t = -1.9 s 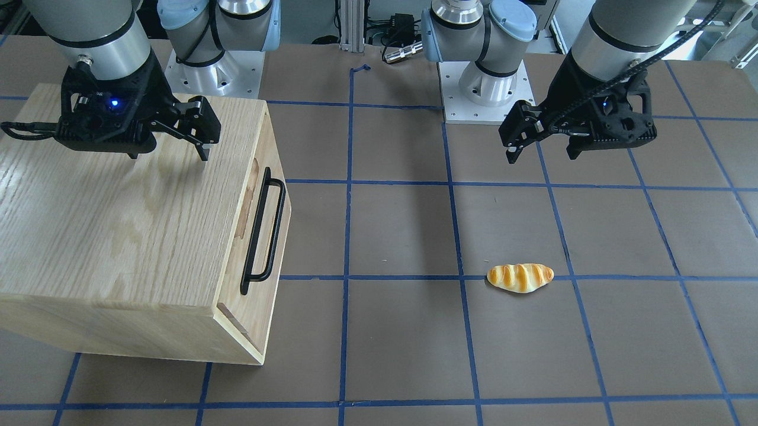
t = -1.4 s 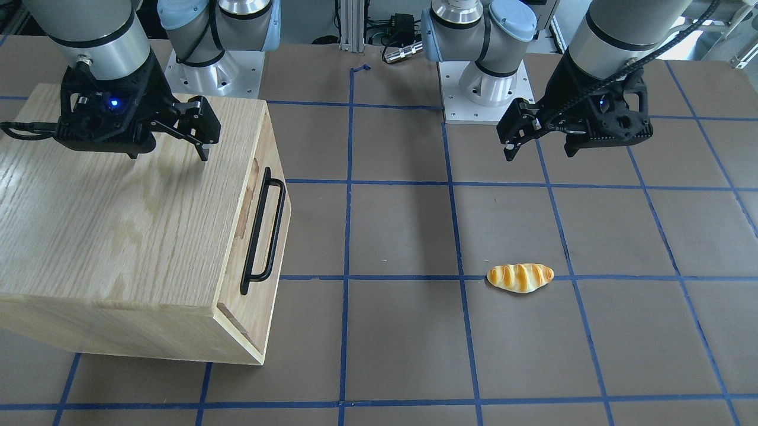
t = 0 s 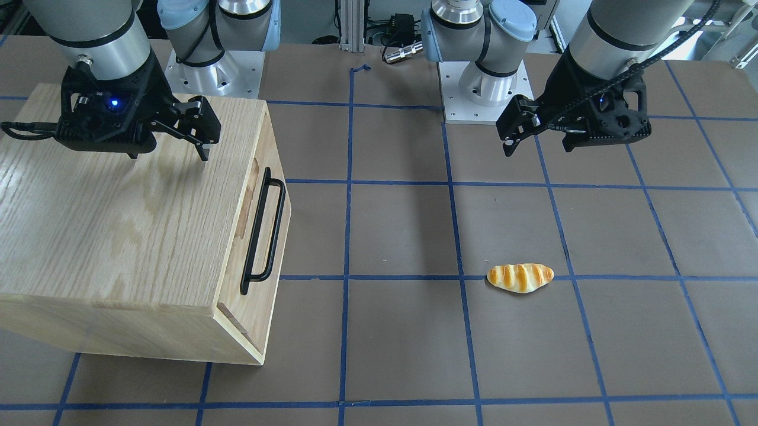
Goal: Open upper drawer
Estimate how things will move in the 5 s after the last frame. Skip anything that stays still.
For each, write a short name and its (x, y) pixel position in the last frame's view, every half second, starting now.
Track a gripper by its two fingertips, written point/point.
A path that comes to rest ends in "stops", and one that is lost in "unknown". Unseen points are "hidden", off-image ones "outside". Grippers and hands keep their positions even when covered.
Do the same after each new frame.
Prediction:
robot's left gripper: (563, 147)/(509, 152) (559, 155)/(504, 160) (508, 180)/(454, 184) (445, 201)/(390, 202) (398, 209)/(342, 208) (364, 216)/(309, 212) (352, 219)/(297, 214) (332, 219)/(276, 214) (327, 222)/(271, 217) (327, 225)/(272, 220) (329, 229)/(275, 225)

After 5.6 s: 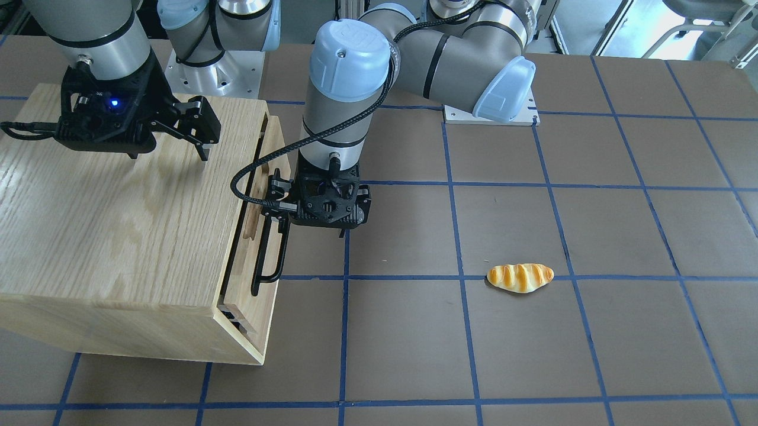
wooden upper drawer with black handle: (153, 225) (163, 225) (174, 226) (182, 226) (190, 226) (197, 227) (207, 228) (219, 228) (233, 229) (251, 229) (262, 230)
robot's left gripper: (339, 233)/(285, 230) (346, 236)/(291, 233) (358, 241)/(303, 238) (368, 246)/(313, 242) (376, 249)/(321, 246) (381, 252)/(325, 248) (396, 259)/(340, 254) (405, 265)/(349, 258) (413, 270)/(357, 261) (436, 272)/(380, 265) (451, 270)/(394, 264)

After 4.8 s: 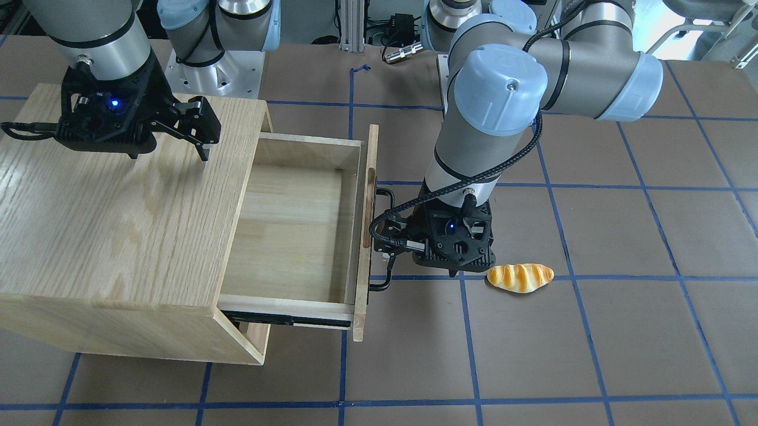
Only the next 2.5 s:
robot's left gripper: (448, 271)/(392, 265) (453, 264)/(396, 259) (504, 231)/(443, 230) (572, 196)/(512, 203) (585, 176)/(530, 183) (577, 174)/(520, 177)

